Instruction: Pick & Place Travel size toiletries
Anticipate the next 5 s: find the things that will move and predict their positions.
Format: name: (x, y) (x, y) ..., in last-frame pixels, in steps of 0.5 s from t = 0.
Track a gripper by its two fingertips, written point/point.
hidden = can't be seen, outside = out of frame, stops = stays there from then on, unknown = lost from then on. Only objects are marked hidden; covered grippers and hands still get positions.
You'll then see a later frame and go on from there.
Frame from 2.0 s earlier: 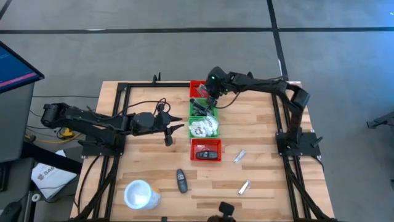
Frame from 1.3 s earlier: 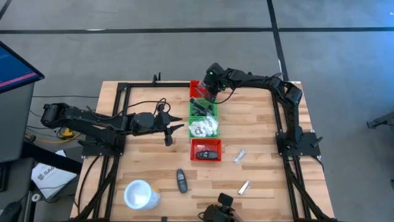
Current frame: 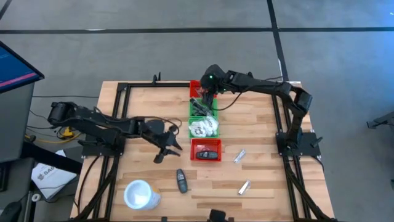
robot's left gripper: (182, 150)/(180, 155) (181, 162)/(176, 169) (182, 165)/(176, 174) (185, 169)/(178, 177) (184, 174)/(177, 180) (186, 178)/(179, 184) (186, 183)/(179, 188) stops
robot's right gripper: (201, 94)/(203, 87) (203, 100)/(205, 94) (203, 101)/(205, 94) (203, 101)/(205, 95) (206, 103)/(207, 96) stops

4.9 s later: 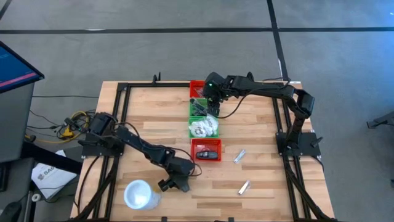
dark gray travel bottle: (181, 182) (190, 167) (203, 151) (207, 148) stops
robot's left gripper: (186, 183)/(180, 189) (194, 166)/(190, 174) (205, 146)/(203, 155) (211, 145)/(210, 153) (212, 143)/(211, 152) (212, 142)/(211, 152) (209, 142)/(208, 152) (208, 143)/(207, 153) (207, 147)/(206, 158) stops
robot's right gripper: (208, 104)/(209, 98) (208, 104)/(209, 99) (208, 102)/(209, 97) (211, 105)/(212, 100) (214, 107)/(215, 102) (216, 108)/(217, 103) (229, 132)/(229, 127) (238, 149)/(238, 144) (243, 155)/(242, 150) stops

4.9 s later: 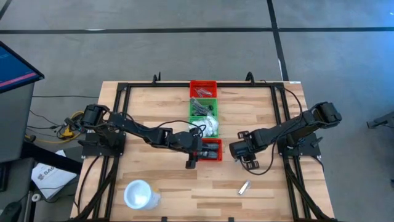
wrapped silver nail clipper: (240, 156) hidden hidden hidden hidden hidden (219, 102) (213, 97) (204, 89) (202, 83) (203, 81)
robot's left gripper: (208, 147)/(207, 157) (208, 147)/(208, 157) (209, 147)/(208, 157) (209, 147)/(208, 157) (209, 147)/(208, 157) (207, 145)/(207, 155) (188, 131)/(189, 141) (177, 126)/(179, 136) stops
robot's right gripper: (244, 156)/(243, 151) (243, 157)/(241, 152) (244, 155)/(242, 152) (243, 155)/(243, 154) (240, 151)/(240, 149) (229, 133)/(229, 131) (218, 111)/(218, 110) (213, 97)/(213, 96) (205, 89)/(206, 88) (204, 86)/(205, 85) (203, 85)/(203, 82)

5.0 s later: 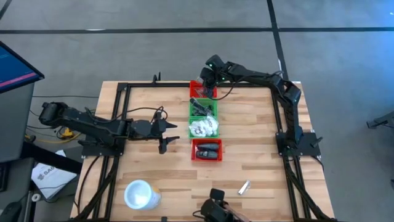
wrapped silver nail clipper: (203, 81) (205, 91) stops
robot's right gripper: (203, 85)/(203, 82) (202, 87)/(203, 84) (206, 98)/(207, 93) (208, 106)/(209, 101) (214, 124)/(214, 119) (220, 148)/(220, 143) (222, 166)/(222, 161) (230, 176)/(230, 171) (243, 188)/(242, 182) (244, 192)/(243, 186) (243, 195)/(242, 188)

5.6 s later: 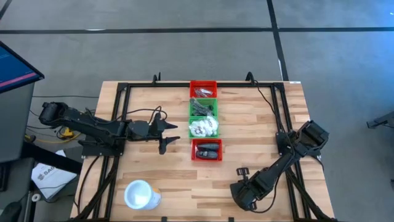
robot's right gripper: (241, 191)/(241, 190) (240, 191)/(240, 190) (232, 185)/(232, 184) (220, 171)/(220, 169) (214, 144)/(214, 143) (209, 120)/(209, 119) (206, 101)/(206, 100) (204, 91)/(204, 90) (201, 86)/(202, 84) (200, 85)/(201, 82) (196, 83)/(198, 79)

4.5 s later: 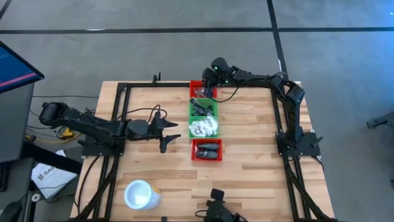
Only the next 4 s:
robot's left gripper: (178, 125)/(181, 135) (175, 120)/(178, 129) (160, 112)/(164, 120) (158, 114)/(162, 122) (155, 117)/(158, 126) (152, 119)/(154, 127) (150, 118)/(152, 127) (152, 119)/(154, 128) (153, 121)/(156, 129)
robot's right gripper: (200, 85)/(201, 82) (196, 83)/(198, 79) (194, 87)/(195, 83) (213, 100)/(214, 95) (230, 112)/(231, 108) (235, 124)/(236, 119) (244, 126)/(245, 121) (250, 119)/(252, 114) (249, 120)/(251, 116)

